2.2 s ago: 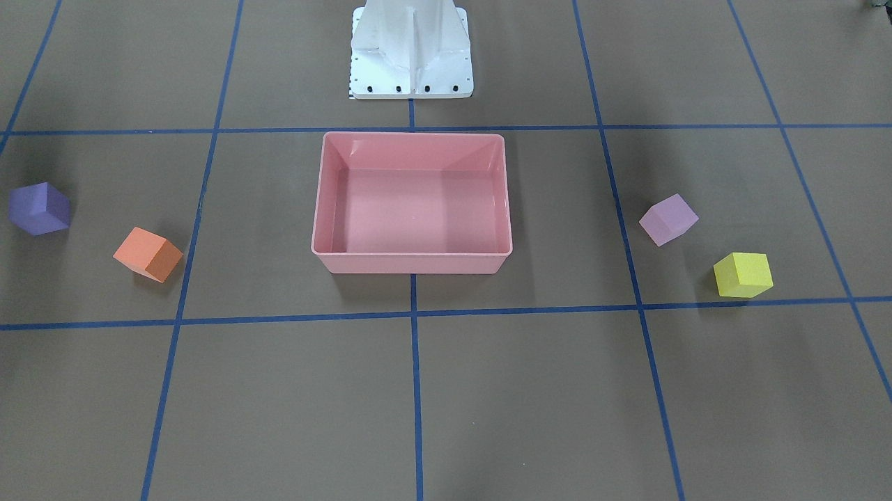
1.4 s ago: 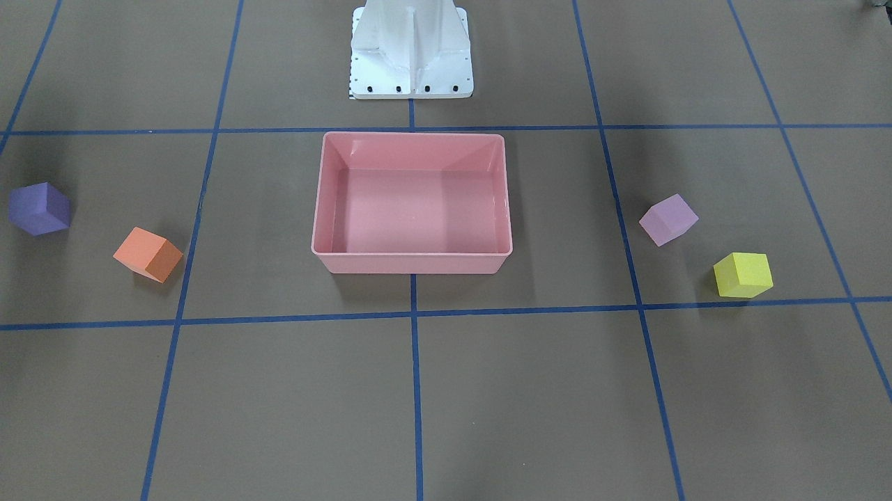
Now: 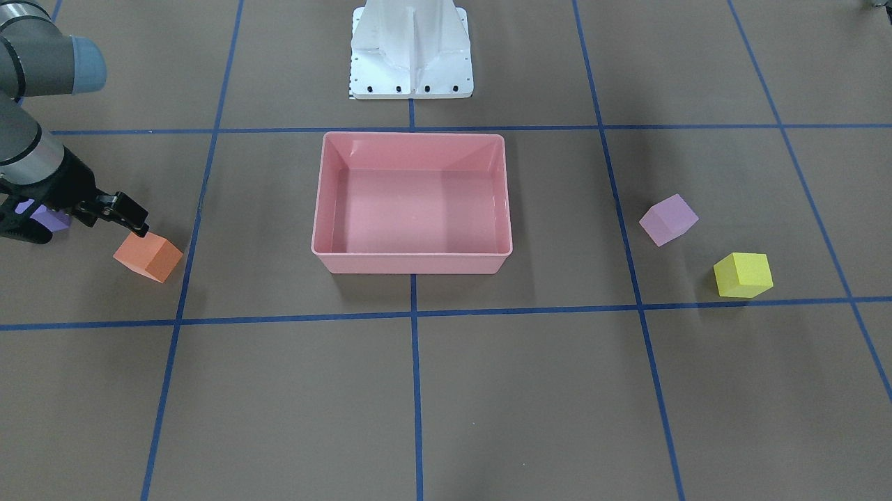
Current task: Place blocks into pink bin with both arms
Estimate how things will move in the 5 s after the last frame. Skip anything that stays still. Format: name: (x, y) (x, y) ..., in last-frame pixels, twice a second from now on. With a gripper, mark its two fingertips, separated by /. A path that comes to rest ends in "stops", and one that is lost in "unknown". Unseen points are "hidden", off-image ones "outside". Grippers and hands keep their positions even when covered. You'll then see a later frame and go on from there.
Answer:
orange block: (148, 255) (148, 255) (148, 255) (162, 251) (231, 232) (300, 214) (334, 208) (352, 207) (371, 206) stops
light pink block: (669, 220) (669, 220) (669, 220) (669, 220) (669, 220) (669, 220) (669, 220) (669, 220) (669, 220) (643, 220) (570, 201)
robot's left gripper: outside outside outside outside/(883, 194) (808, 213)/(765, 219) (732, 216)/(693, 226) (717, 216)/(679, 227) (698, 212)/(661, 225) (683, 210)/(646, 224) (664, 214)/(638, 224) (583, 193)/(552, 204)
robot's right gripper: (145, 234)/(97, 224) (165, 240)/(119, 228) (167, 248)/(121, 235) (172, 252)/(138, 243) (214, 253)/(182, 245) (313, 217)/(280, 210) (380, 188)/(348, 182) (386, 188)/(351, 181) (382, 189)/(337, 181) (344, 207)/(299, 196) (225, 226)/(177, 215)

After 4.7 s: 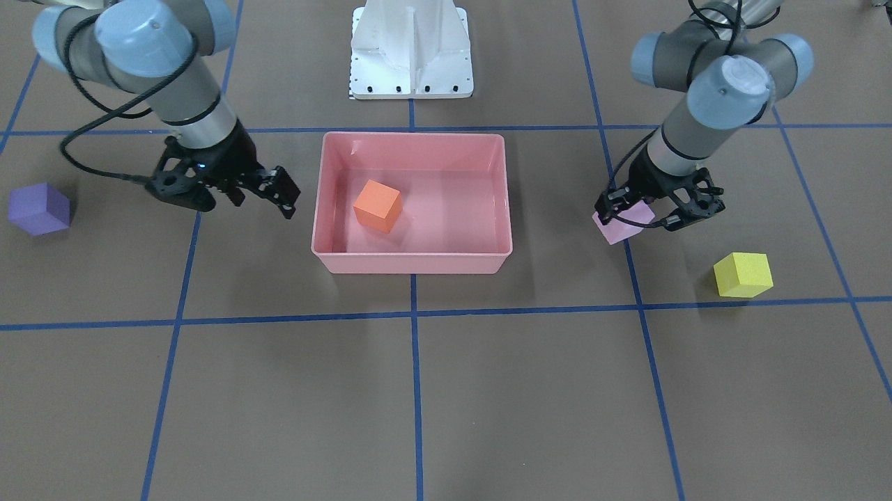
light pink block: (623, 220) (522, 184) (490, 190) (467, 203) (453, 212) (452, 218) (444, 228) stops
purple block: (40, 209) (40, 209) (40, 209) (40, 209) (40, 209) (40, 209) (40, 209) (45, 210) (53, 213) (66, 215) (146, 210)
robot's left gripper: (630, 210)/(602, 220) (532, 173)/(499, 184) (469, 171)/(436, 181) (461, 194)/(430, 204) (465, 199)/(434, 210) (470, 197)/(429, 211) (473, 197)/(427, 213) (473, 197)/(428, 213) (479, 200)/(431, 215) (579, 196)/(524, 200) (748, 232)/(688, 228)
robot's right gripper: (289, 216)/(243, 205) (166, 232)/(114, 222) (93, 227)/(36, 218) (64, 212)/(6, 206) (53, 205)/outside (64, 208)/(10, 213) (60, 206)/(5, 214) (54, 205)/outside (51, 209)/(13, 215) (74, 215)/(39, 221) (126, 227)/(91, 231)

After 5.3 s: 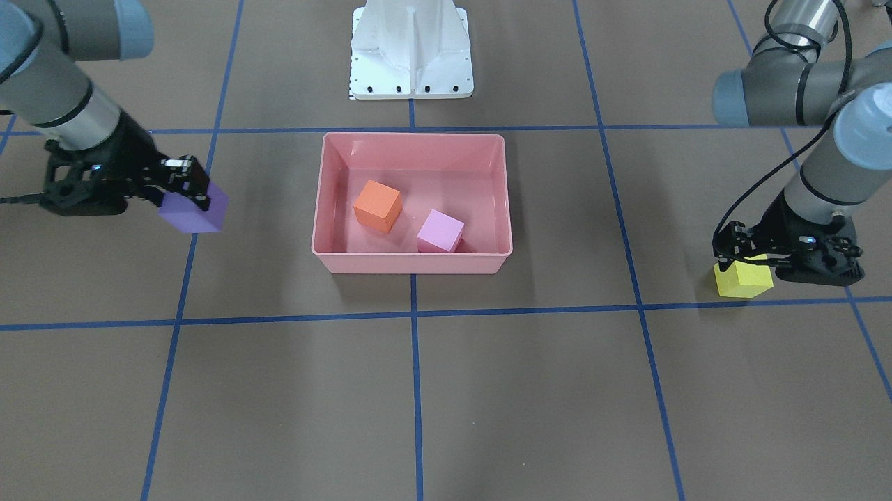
purple block: (194, 207) (300, 186) (383, 172) (413, 177) (421, 184) (430, 191) stops
yellow block: (743, 276) (743, 276) (743, 276) (742, 276) (739, 276) (735, 277) (670, 252) (578, 217) (486, 181) (458, 169) (466, 171)
robot's left gripper: (782, 271)/(723, 265) (805, 289)/(749, 283) (795, 280)/(743, 277) (792, 278)/(741, 277) (774, 276)/(726, 274) (764, 280)/(722, 278) (722, 274)/(696, 272) (596, 230)/(568, 231) (475, 173)/(446, 177) (487, 164)/(460, 169) (487, 169)/(461, 174)
robot's right gripper: (207, 207)/(172, 208) (345, 175)/(310, 174) (400, 173)/(366, 171) (431, 178)/(400, 176) (439, 187)/(408, 186) (444, 182)/(401, 180) (362, 186)/(311, 183) (228, 213)/(172, 212) (159, 221)/(101, 222) stops

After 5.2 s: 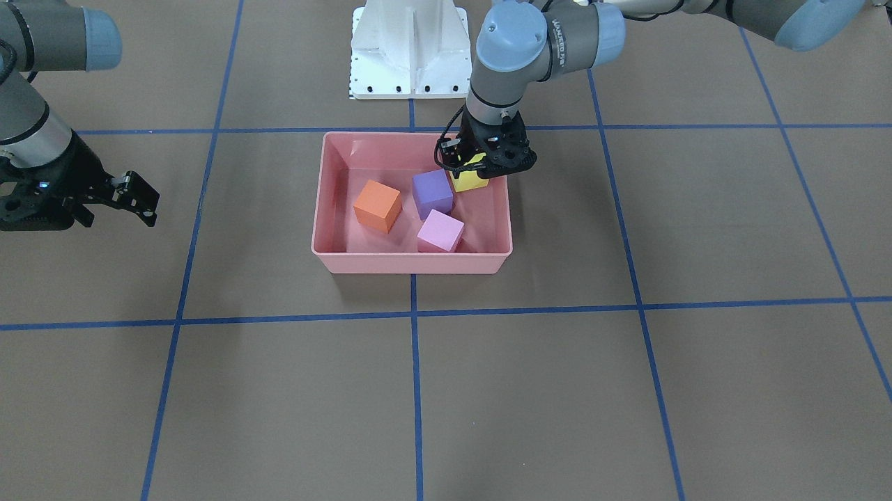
robot's left gripper: (486, 169)/(458, 175) (492, 155)/(445, 162) (574, 146)/(520, 148) (812, 181)/(747, 174) outside outside outside outside outside outside outside
robot's right gripper: (153, 223)/(94, 223) (150, 222)/(91, 223) (75, 223)/(12, 224) outside outside outside outside outside outside stops

